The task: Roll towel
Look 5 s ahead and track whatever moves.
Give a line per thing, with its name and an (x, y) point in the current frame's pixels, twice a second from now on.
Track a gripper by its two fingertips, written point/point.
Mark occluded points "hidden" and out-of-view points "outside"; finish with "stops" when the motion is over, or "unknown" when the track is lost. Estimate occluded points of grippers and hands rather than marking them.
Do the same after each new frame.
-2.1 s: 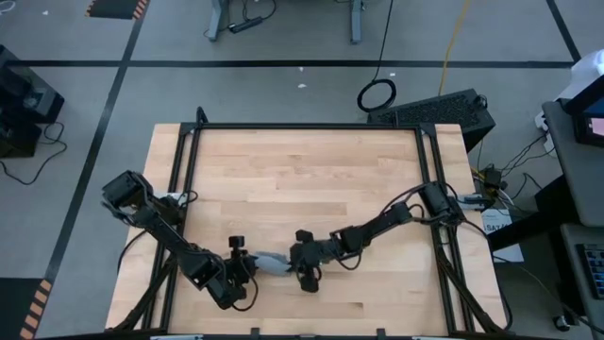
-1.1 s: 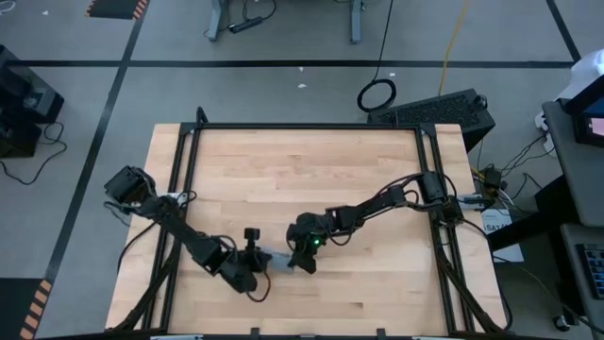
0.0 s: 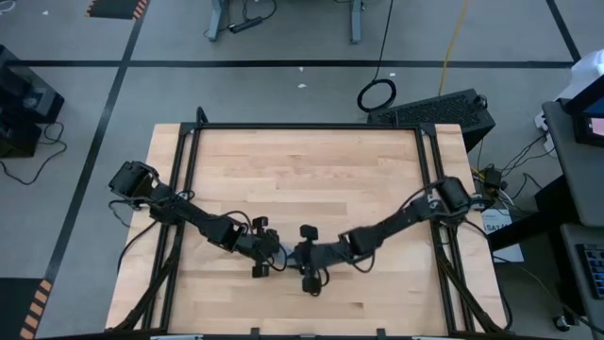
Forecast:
robot's left gripper: (277, 250)/(277, 250) (277, 251)/(277, 251) (274, 254)/(274, 254) (264, 249)/(264, 249) (265, 251)/(265, 251) (265, 253)/(265, 253) (264, 252)/(264, 252) (266, 235)/(266, 235) (270, 230)/(270, 230) (266, 223)/(266, 224) (260, 222)/(260, 222)
robot's right gripper: (286, 268)/(285, 260) (280, 262)/(280, 261) (284, 256)/(284, 256) (283, 257)/(283, 257) (280, 253)/(280, 253) (284, 250)/(284, 250) (282, 252)/(282, 252) (321, 249)/(321, 249) (358, 243)/(358, 242) (368, 247)/(368, 247) (367, 243)/(367, 243)

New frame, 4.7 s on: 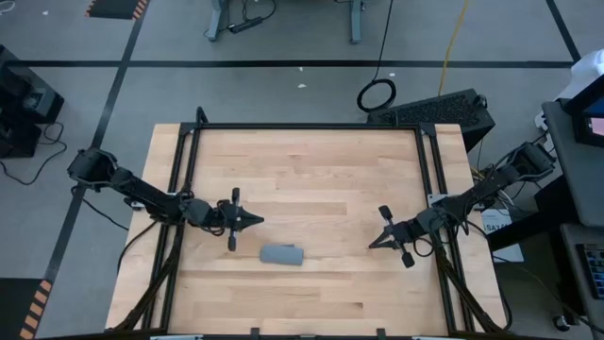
robot's left gripper: (264, 221)/(264, 221) (256, 220)/(256, 220) (247, 217)/(247, 217) (237, 211)/(237, 212) (236, 202)/(236, 202) (237, 198)/(237, 198) stops
robot's right gripper: (368, 248)/(368, 248) (367, 237)/(367, 237) (373, 228)/(373, 228) (379, 218)/(379, 218) (381, 216)/(381, 216) (381, 216)/(381, 216) (380, 206)/(380, 206) stops

